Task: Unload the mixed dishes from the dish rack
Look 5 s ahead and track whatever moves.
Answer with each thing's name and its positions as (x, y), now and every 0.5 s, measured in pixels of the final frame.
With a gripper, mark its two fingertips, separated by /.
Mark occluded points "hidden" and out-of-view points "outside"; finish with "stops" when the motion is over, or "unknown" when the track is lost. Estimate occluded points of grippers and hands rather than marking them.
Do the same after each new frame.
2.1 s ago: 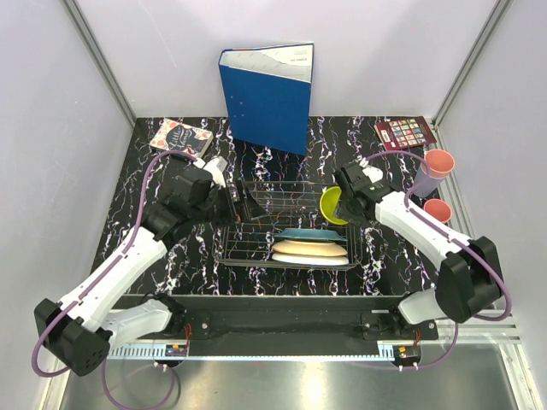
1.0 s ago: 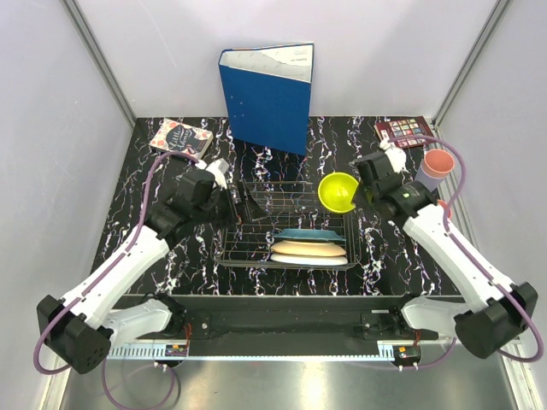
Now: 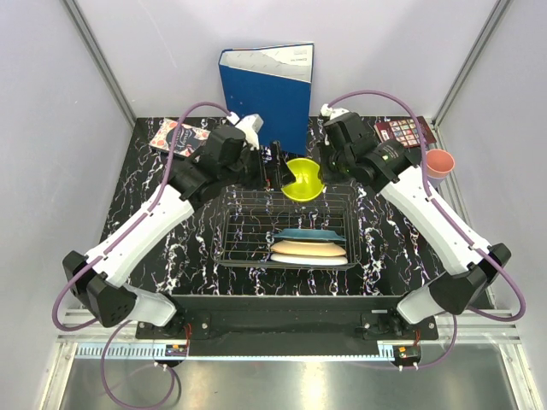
yellow-green bowl: (302, 179) (297, 180) (286, 185) (243, 173) (160, 193) stops
robot's left gripper: (266, 178)/(293, 177) (274, 180)/(286, 179) (277, 189)/(277, 189) (228, 177)/(229, 177) (150, 208)/(150, 208) (149, 207)/(149, 207) (146, 207)/(150, 202) (141, 196)/(159, 172) (232, 193)/(261, 197) (269, 191)/(283, 220) (286, 214)/(291, 243)
robot's right gripper: (322, 175)/(322, 175) (317, 175)/(317, 175) (305, 178)/(316, 176) (283, 165)/(314, 163) (329, 184)/(362, 184) (327, 192)/(359, 191) (322, 192)/(354, 193) (322, 190)/(353, 191) (326, 186)/(358, 184) (336, 190)/(369, 189) (338, 201)/(370, 200)

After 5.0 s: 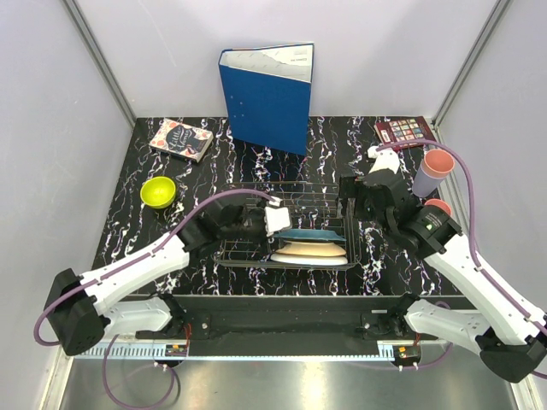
teal scalloped plate: (310, 235) (310, 235) (310, 234) (308, 233) (303, 224) (304, 205) (301, 178) (302, 156) (304, 152) (304, 151) (306, 148)
robot's left gripper: (286, 213)/(291, 242) (288, 220)/(291, 241) (291, 227)/(292, 237) (287, 223)/(288, 224) (283, 213)/(284, 215) (292, 188)/(292, 189) (287, 178)/(288, 179) (266, 134)/(267, 133) (277, 156)/(278, 155) (277, 151)/(278, 150) (271, 151)/(278, 141)
robot's right gripper: (338, 200)/(370, 199) (337, 203)/(369, 203) (336, 205)/(368, 205) (335, 206)/(367, 206) (333, 204)/(365, 203) (338, 176)/(372, 176) (355, 151)/(392, 153) (350, 156)/(386, 159) (341, 156)/(370, 165) (321, 148)/(340, 160) (324, 152)/(326, 153)

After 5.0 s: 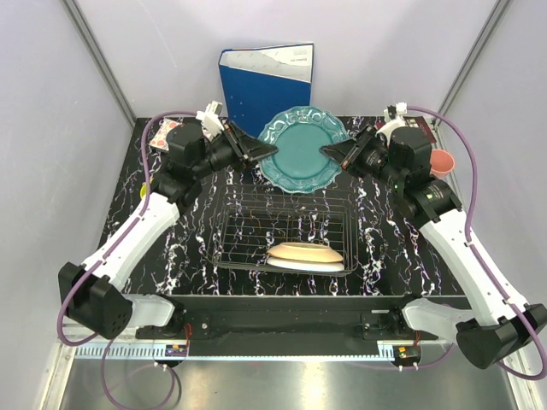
teal scalloped plate: (303, 149) (339, 132) (347, 131) (343, 135) (328, 142) (328, 144) (329, 149) stops
robot's left gripper: (275, 150)/(277, 147) (225, 152)/(240, 137) (227, 180)/(246, 167) (229, 185)/(248, 172) (229, 193)/(249, 180) (232, 196)/(252, 183) (235, 199)/(255, 186) (237, 201)/(257, 187) (242, 184)/(268, 185) (265, 217)/(281, 247) (279, 218)/(287, 251)
robot's right gripper: (324, 151)/(325, 152) (359, 135)/(361, 136) (372, 134)/(373, 136) (359, 140)/(360, 142) (340, 143)/(341, 145) (343, 145)/(346, 149) (343, 155)/(351, 166) (348, 145)/(359, 159) (320, 105)/(335, 118) (337, 144)/(352, 152) (341, 160)/(356, 167)

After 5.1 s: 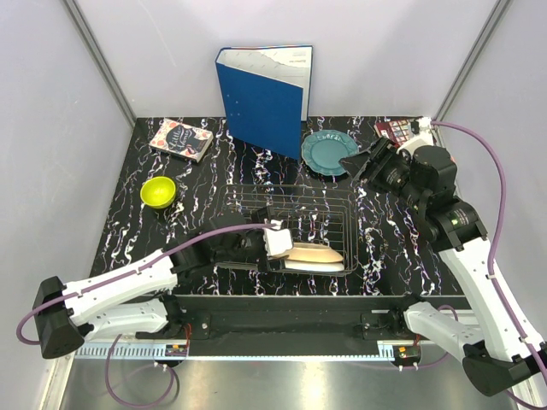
cream plate with leaf pattern: (305, 253) (305, 253) (305, 252) (308, 249) (306, 252) (303, 250) (304, 239) (306, 198) (294, 155) (287, 140) (307, 149)
white watermelon-pattern plate: (305, 264) (305, 264) (305, 264) (306, 266) (302, 272) (296, 271) (297, 269) stops
robot's left gripper: (281, 221)/(288, 254) (284, 225)/(288, 259) (288, 228)/(291, 258) (292, 240)/(293, 243) (291, 238)/(291, 238) (289, 232)/(289, 232) (289, 222)/(289, 222) (294, 191)/(294, 192) (264, 138)/(265, 138) (266, 162)/(266, 162) (276, 156)/(276, 156)
robot's right gripper: (341, 160)/(356, 167) (341, 164)/(356, 172) (340, 167)/(355, 175) (340, 170)/(356, 178) (341, 171)/(357, 178) (341, 171)/(357, 178) (341, 171)/(357, 178) (343, 167)/(360, 174) (383, 125)/(401, 134) (358, 144)/(374, 153) (333, 159)/(348, 170)

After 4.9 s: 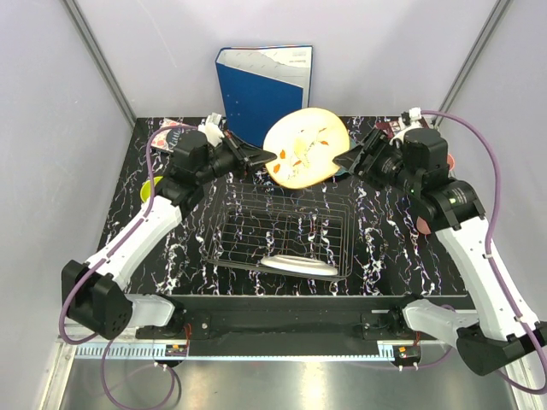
cream plate with leaf pattern: (306, 148) (317, 156) (331, 155) (337, 134) (335, 132) (331, 139) (327, 145) (329, 149) stops
robot's left gripper: (275, 155)/(275, 155) (280, 161)/(280, 161) (248, 160)/(265, 147) (233, 177)/(255, 169) (226, 184)/(251, 176) (228, 191)/(253, 185) (230, 192)/(255, 185) (231, 194)/(255, 187) (231, 195)/(256, 188) (272, 216)/(292, 240) (266, 217)/(277, 253)
robot's right gripper: (335, 159)/(351, 169) (336, 162)/(336, 162) (362, 155)/(362, 155) (367, 136)/(367, 136) (351, 136)/(351, 136) (346, 147)/(346, 147) (337, 148)/(342, 156) (338, 145)/(352, 162) (354, 139)/(371, 157) (338, 122)/(359, 136) (340, 145)/(361, 158)

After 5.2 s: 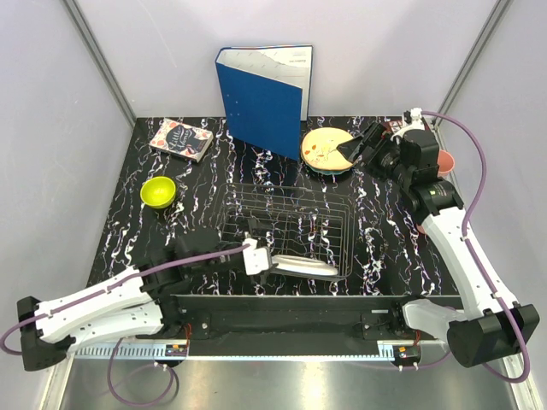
white watermelon-pattern plate: (299, 266) (300, 268) (301, 271) (301, 254) (300, 192) (266, 119) (289, 128) (312, 138) (321, 134) (333, 121) (364, 120)
wire dish rack: (281, 231) (282, 233) (283, 238) (283, 232) (282, 209) stops
robot's left gripper: (272, 228)/(278, 263) (286, 254)/(286, 281) (291, 260)/(291, 262) (289, 253)/(289, 256) (292, 193)/(294, 196) (238, 123)/(242, 123) (287, 154)/(288, 153) (293, 143)/(294, 142) (295, 152)/(296, 150) (253, 154)/(269, 143) (237, 175)/(256, 168)
robot's right gripper: (340, 147)/(360, 160) (340, 156)/(360, 170) (340, 161)/(360, 175) (340, 161)/(360, 175) (342, 155)/(362, 168) (352, 138)/(372, 152) (341, 136)/(356, 149) (335, 141)/(349, 153) (334, 146)/(335, 146) (350, 127)/(351, 128) (385, 123)/(385, 125)

